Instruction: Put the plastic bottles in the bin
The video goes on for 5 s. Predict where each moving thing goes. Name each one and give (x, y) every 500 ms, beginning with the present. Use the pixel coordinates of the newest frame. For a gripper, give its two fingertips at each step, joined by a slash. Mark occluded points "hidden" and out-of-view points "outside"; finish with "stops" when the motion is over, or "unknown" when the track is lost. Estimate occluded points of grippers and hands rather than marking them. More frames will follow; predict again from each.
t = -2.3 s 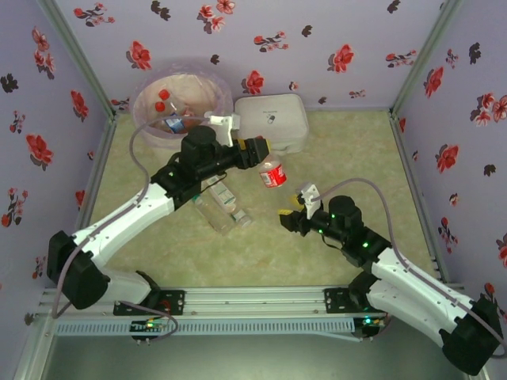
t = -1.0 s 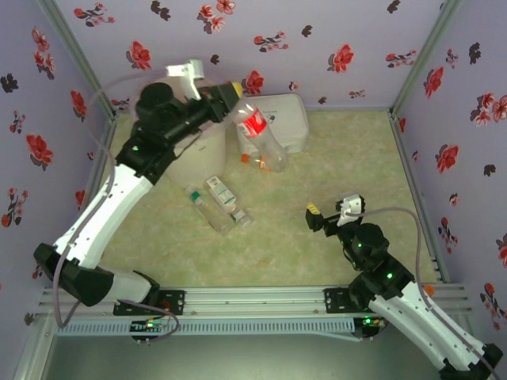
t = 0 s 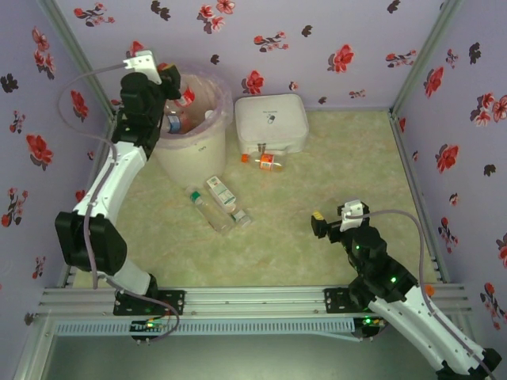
clear bottle with red label: (187, 101) (192, 107) (194, 109) (191, 111) (184, 115) (182, 113) (181, 111) stops
clear bottle with blue label: (176, 123) (174, 124) (174, 125) (171, 126) (166, 131) stops
robot's left gripper: (163, 67)/(171, 66) (179, 77)/(187, 77) (190, 76)/(198, 78) (178, 78)/(186, 79) (161, 85)/(169, 84) (160, 85)/(170, 82) (159, 100)/(180, 94) (142, 95)/(173, 91) (147, 160)/(173, 152) (150, 176)/(170, 166) (162, 165)/(177, 153)
robot's right gripper: (317, 210)/(347, 202) (316, 212)/(346, 204) (312, 212)/(342, 203) (312, 212)/(342, 202) (312, 212)/(341, 202) (309, 213)/(336, 203) (289, 213)/(309, 194) (279, 191)/(292, 168) (269, 175)/(278, 152) (268, 172)/(272, 160) (277, 176)/(286, 165)

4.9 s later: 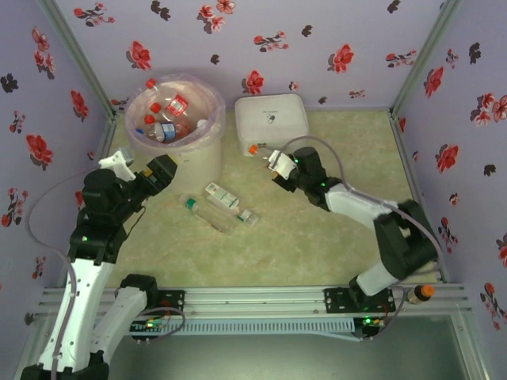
small bottle with orange label: (270, 159) (279, 174) (280, 185) (275, 183) (263, 160) (193, 95) (184, 96) (194, 108) (199, 110) stops
robot's left gripper: (158, 169)/(173, 157) (219, 156)/(238, 151) (267, 167)/(285, 166) (272, 164)/(278, 164) (252, 133)/(258, 132) (164, 61)/(171, 59) (167, 73)/(172, 69) (182, 94)/(193, 87) (153, 88)/(179, 81) (145, 142)/(171, 136) (141, 175)/(167, 167)
robot's right gripper: (276, 174)/(284, 163) (285, 188)/(296, 180) (280, 204)/(290, 196) (278, 203)/(287, 196) (282, 207)/(304, 190) (289, 211)/(312, 197) (283, 218)/(304, 201) (279, 220)/(300, 202) (274, 227)/(292, 209) (253, 224)/(265, 208) (244, 225)/(254, 211)

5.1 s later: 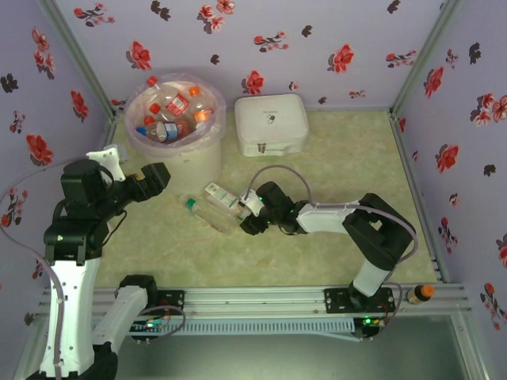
square bottle with white label: (231, 203) (233, 196) (238, 175) (239, 158) (236, 150) (231, 147) (176, 104) (154, 94) (165, 109) (180, 113) (188, 112)
robot's left gripper: (139, 175)/(165, 166) (140, 171)/(163, 161) (180, 163)/(197, 155) (225, 158)/(243, 155) (217, 156)/(237, 152) (226, 151)/(237, 149) (182, 112)/(193, 107) (138, 92)/(146, 83) (156, 112)/(169, 99) (139, 101)/(159, 91) (175, 111)/(189, 108)
robot's right gripper: (243, 223)/(252, 211) (246, 216)/(251, 210) (261, 199)/(266, 191) (255, 186)/(261, 179) (254, 180)/(260, 174) (248, 180)/(254, 172) (243, 187)/(265, 162) (256, 196)/(279, 173) (256, 205)/(278, 182) (255, 211)/(275, 189) (252, 217)/(270, 195)

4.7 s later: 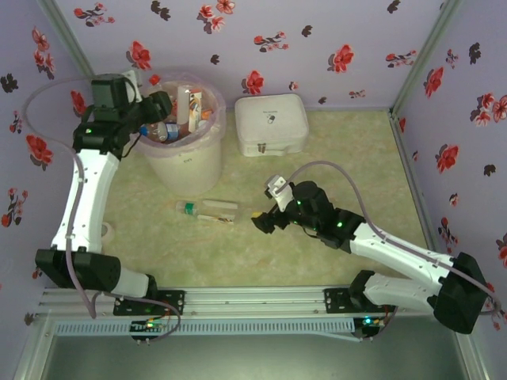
clear bottle with green neck: (209, 211) (209, 211) (209, 211) (205, 212) (203, 210) (222, 206) (258, 185) (263, 179) (261, 173) (227, 143) (172, 98)
robot's left gripper: (149, 106)/(166, 100) (180, 116)/(193, 113) (189, 118)/(204, 116) (144, 109)/(168, 105) (132, 146)/(156, 140) (134, 147)/(157, 140) (213, 143)/(231, 141) (223, 143)/(244, 140) (231, 139)/(244, 136) (234, 138)/(243, 136) (153, 66)/(165, 63)
robot's right gripper: (254, 213)/(273, 191) (251, 219)/(267, 197) (234, 232)/(241, 206) (224, 230)/(228, 207) (226, 223)/(229, 208) (245, 223)/(250, 205) (273, 209)/(284, 192) (275, 202)/(288, 187) (272, 198)/(284, 182) (265, 202)/(286, 177) (272, 208)/(295, 181)

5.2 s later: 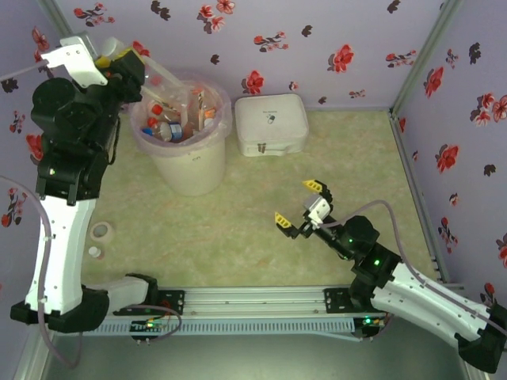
clear bottle with red label: (181, 108) (181, 108) (181, 108) (181, 108) (181, 108) (182, 108) (187, 106) (192, 104) stops
clear bottle with green neck: (151, 80) (157, 103) (167, 108) (173, 107) (173, 104) (172, 103) (170, 109) (169, 115) stops
robot's left gripper: (116, 52)/(131, 49) (142, 67)/(157, 69) (160, 72)/(173, 76) (172, 82)/(191, 87) (170, 80)/(184, 82) (163, 72)/(171, 73) (162, 92)/(169, 94) (149, 107)/(175, 109) (164, 90)/(179, 89) (166, 97)/(182, 96) (103, 127)/(138, 122)
robot's right gripper: (277, 211)/(301, 184) (281, 216)/(304, 190) (278, 217)/(300, 191) (278, 217)/(301, 191) (278, 218)/(300, 192) (278, 220)/(300, 194) (276, 221)/(297, 195) (273, 221)/(293, 195) (272, 220)/(293, 194) (276, 220)/(297, 194) (318, 187)/(350, 179)

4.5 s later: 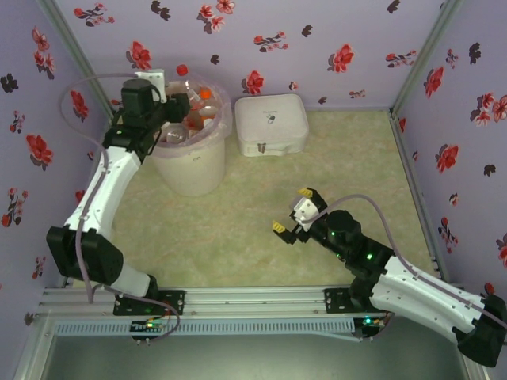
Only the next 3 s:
robot's left gripper: (167, 97)/(182, 96) (103, 124)/(138, 120) (122, 209)/(152, 199) (134, 192)/(162, 186) (136, 186)/(164, 182) (135, 180)/(163, 177) (135, 180)/(163, 176)
robot's right gripper: (276, 220)/(297, 194) (317, 187)/(348, 179) (342, 196)/(373, 198) (342, 188)/(372, 191) (339, 175)/(367, 177) (342, 172)/(370, 177) (343, 173)/(370, 179)

